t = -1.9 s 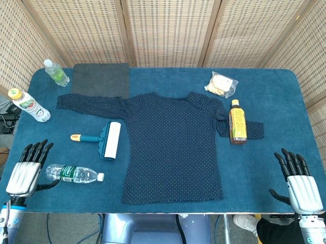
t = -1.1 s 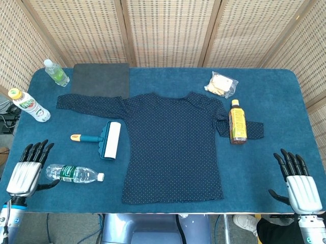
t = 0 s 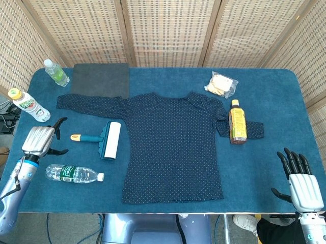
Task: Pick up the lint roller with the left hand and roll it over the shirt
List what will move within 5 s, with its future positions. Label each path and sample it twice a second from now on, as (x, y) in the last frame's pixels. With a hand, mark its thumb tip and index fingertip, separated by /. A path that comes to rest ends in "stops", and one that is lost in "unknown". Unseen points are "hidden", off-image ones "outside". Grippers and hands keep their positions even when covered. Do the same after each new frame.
teal lint roller with white roll: (101, 140) (101, 140) (101, 140) (101, 140) (101, 140) (101, 139) (102, 140) (103, 133) (107, 128) (119, 133) (123, 133)
left robot hand: (68, 150)/(67, 118) (73, 145)/(73, 128) (79, 145)/(80, 129) (84, 145)/(84, 132) (87, 145)/(87, 134) (90, 144)/(89, 134) (91, 144)/(91, 135) (91, 138)/(91, 129) (94, 132)/(94, 124) (106, 135)/(110, 129) (111, 132)/(119, 129)
right robot hand: (271, 189)/(278, 152) (273, 188)/(279, 152) (273, 187)/(279, 151) (273, 187)/(280, 151) (273, 187)/(279, 151) (273, 188)/(279, 151) (272, 188)/(279, 151) (273, 187)/(280, 151) (275, 187)/(282, 150) (278, 185)/(286, 149) (279, 184)/(290, 148)

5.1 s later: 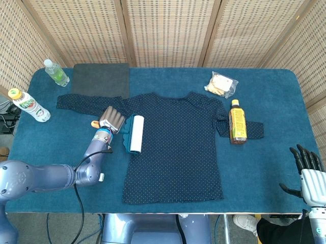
teal lint roller with white roll: (124, 132) (128, 134) (139, 137) (147, 138) (128, 137) (120, 136) (139, 140) (149, 142) (136, 139) (117, 135) (108, 134)
left robot hand: (112, 131)/(120, 129) (106, 120)/(124, 132) (117, 124)/(135, 135) (125, 125)/(144, 137) (107, 124)/(125, 134) (97, 124)/(116, 134) (117, 128)/(135, 138) (127, 130)/(145, 140) (112, 127)/(131, 138) (97, 130)/(109, 133) (95, 140)/(99, 123)
right robot hand: (280, 184)/(290, 148) (279, 184)/(290, 148) (281, 184)/(292, 148) (281, 184)/(291, 148) (277, 186)/(286, 149) (274, 187)/(283, 150) (276, 186)/(285, 150) (277, 186)/(286, 150) (275, 186)/(284, 150) (273, 188)/(281, 151) (272, 188)/(280, 151)

